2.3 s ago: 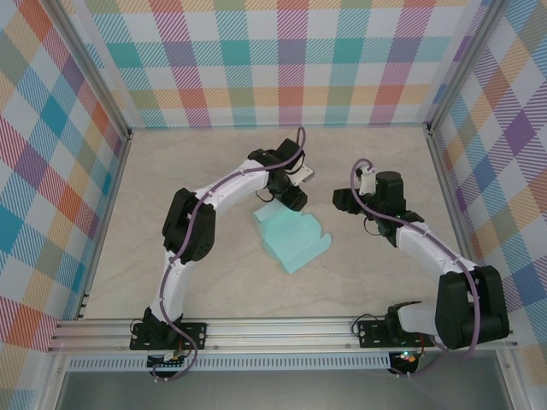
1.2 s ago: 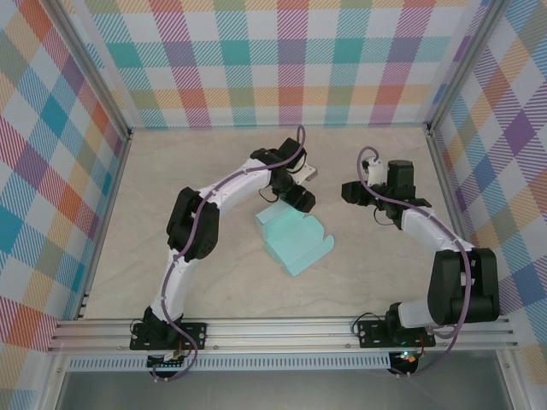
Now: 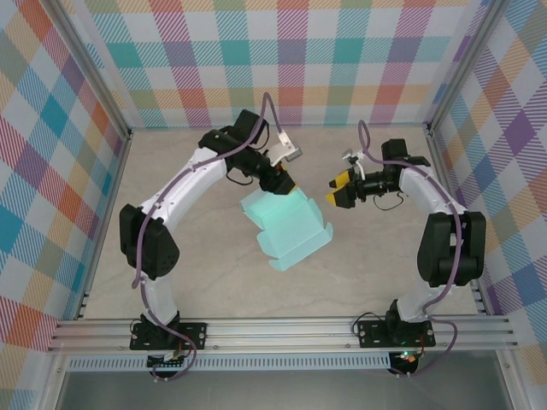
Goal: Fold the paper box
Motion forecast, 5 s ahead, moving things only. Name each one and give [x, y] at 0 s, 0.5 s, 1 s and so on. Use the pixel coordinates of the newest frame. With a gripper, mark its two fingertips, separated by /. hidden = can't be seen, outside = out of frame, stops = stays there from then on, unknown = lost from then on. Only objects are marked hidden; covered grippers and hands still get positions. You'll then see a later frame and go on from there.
mint paper box: [286, 225] [283, 233] [285, 235] [286, 234] [289, 233] [297, 224] [305, 209] [306, 201] [305, 204] [306, 208] [308, 211]
robot's left gripper: [292, 180]/[296, 189] [295, 191]/[296, 200] [297, 191]/[297, 200] [296, 189]/[297, 199] [299, 191]/[300, 200] [293, 187]/[298, 194] [283, 178]/[292, 179] [277, 182]/[284, 178] [276, 188]/[283, 183] [273, 192]/[283, 184] [273, 191]/[282, 185]
robot's right gripper: [326, 198]/[329, 186] [305, 208]/[305, 190] [302, 210]/[302, 193] [302, 207]/[302, 198] [303, 209]/[304, 200] [313, 186]/[324, 172] [339, 184]/[359, 181] [335, 203]/[353, 208] [336, 195]/[344, 197] [338, 193]/[338, 193] [340, 186]/[356, 187]

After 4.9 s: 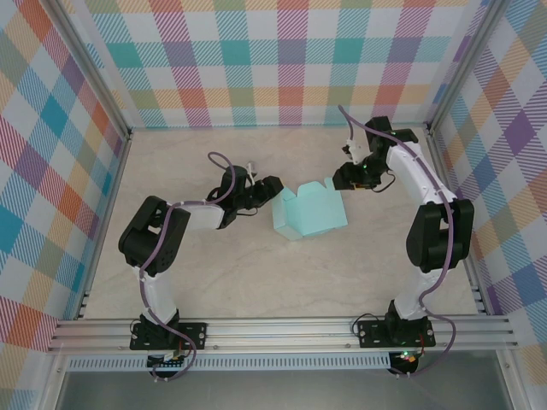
robot's left gripper: [273, 191]/[282, 185] [273, 192]/[281, 185] [257, 191]/[272, 176] [236, 184]/[249, 173] [235, 193]/[250, 185] [241, 192]/[257, 186] [261, 168]/[276, 168] [270, 173]/[280, 164] [281, 185]/[290, 174] [277, 184]/[286, 173] [251, 183]/[264, 178]
robot's right gripper: [337, 188]/[351, 188] [329, 207]/[340, 211] [331, 197]/[331, 197] [322, 193]/[322, 193] [315, 184]/[315, 184] [314, 173]/[326, 159] [354, 185]/[367, 199] [339, 174]/[345, 195] [328, 174]/[333, 195] [325, 178]/[331, 198] [340, 186]/[350, 201]

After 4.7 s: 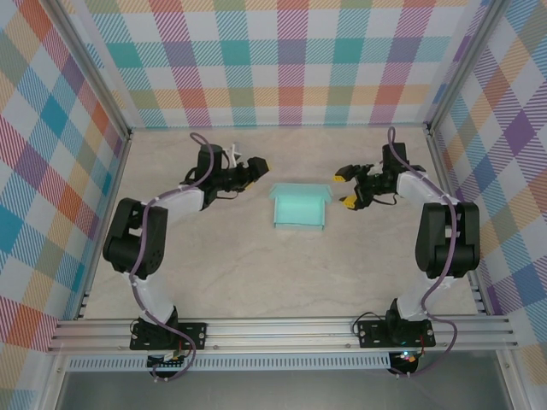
mint paper box: [300, 205] [299, 207] [298, 208] [298, 207] [300, 205] [301, 202] [302, 200] [302, 198] [301, 196] stops
robot's left gripper: [259, 178]/[271, 169] [254, 192]/[269, 192] [262, 193]/[276, 201] [268, 192]/[278, 198] [274, 193]/[280, 197] [275, 192]/[280, 194] [274, 189]/[276, 190] [270, 195]/[272, 196] [269, 192]/[271, 193] [272, 189]/[273, 190] [274, 187]/[276, 188]
robot's right gripper: [333, 180]/[340, 199] [336, 189]/[349, 200] [327, 201]/[342, 206] [322, 201]/[334, 202] [319, 197]/[330, 198] [318, 195]/[328, 196] [321, 196]/[333, 196] [322, 192]/[335, 191] [319, 187]/[330, 186] [314, 186]/[321, 185] [323, 184]/[326, 184]

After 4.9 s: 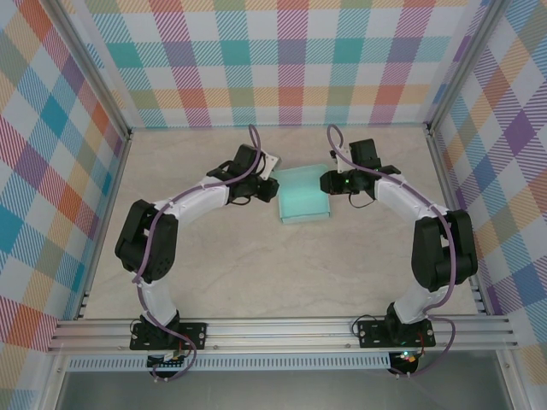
robot's left gripper: [274, 188]/[276, 189] [276, 182]/[278, 183] [279, 183]/[281, 184] [280, 191]/[283, 192] [279, 194]/[281, 195] [275, 195]/[278, 196] [273, 196]/[276, 196] [270, 197]/[278, 199] [239, 170]/[268, 171] [257, 163]/[276, 153] [273, 175]/[287, 161]
robot's right gripper: [321, 184]/[325, 184] [324, 187]/[325, 187] [323, 189]/[324, 189] [324, 195]/[326, 195] [321, 207]/[327, 207] [310, 203]/[321, 203] [339, 197]/[351, 202] [342, 180]/[349, 195] [339, 179]/[346, 196] [331, 180]/[337, 200] [324, 181]/[328, 199]

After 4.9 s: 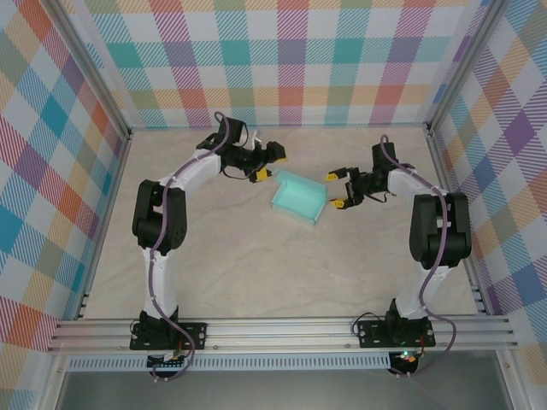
robot's left gripper: [272, 173]/[287, 159] [283, 185]/[294, 172] [282, 189]/[292, 180] [274, 206]/[284, 200] [271, 200]/[285, 193] [269, 202]/[284, 195] [267, 201]/[282, 196] [267, 206]/[280, 202] [273, 204]/[280, 201] [272, 204]/[276, 201] [272, 203]/[275, 200]
robot's right gripper: [326, 182]/[330, 200] [322, 182]/[326, 197] [324, 188]/[328, 200] [329, 194]/[337, 208] [315, 214]/[330, 202] [318, 228]/[324, 205] [332, 176]/[347, 176] [323, 194]/[334, 204] [318, 193]/[326, 205] [323, 190]/[330, 203] [323, 192]/[330, 206]

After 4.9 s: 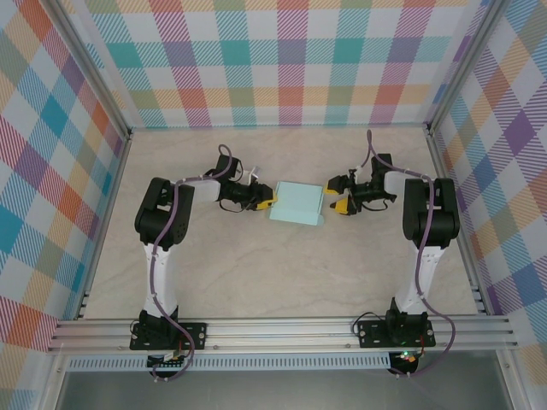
mint paper box: [297, 203] [297, 201] [296, 198] [296, 196] [295, 200] [295, 204] [295, 206] [287, 213] [280, 225] [283, 222] [285, 222]
robot's left gripper: [272, 203]/[275, 200] [271, 203]/[275, 200] [264, 201]/[273, 192] [248, 170]/[260, 191] [268, 197]/[275, 227] [275, 204]/[278, 225] [277, 204]/[279, 218] [273, 207]/[275, 222] [260, 217]/[261, 231] [264, 212]/[266, 229] [266, 214]/[268, 228]
robot's right gripper: [323, 192]/[331, 206] [309, 195]/[318, 208] [306, 193]/[310, 202] [307, 191]/[312, 201] [308, 194]/[312, 206] [308, 197]/[312, 209] [307, 198]/[311, 210] [311, 189]/[317, 209] [326, 186]/[336, 200] [316, 198]/[327, 206] [312, 199]/[325, 194]

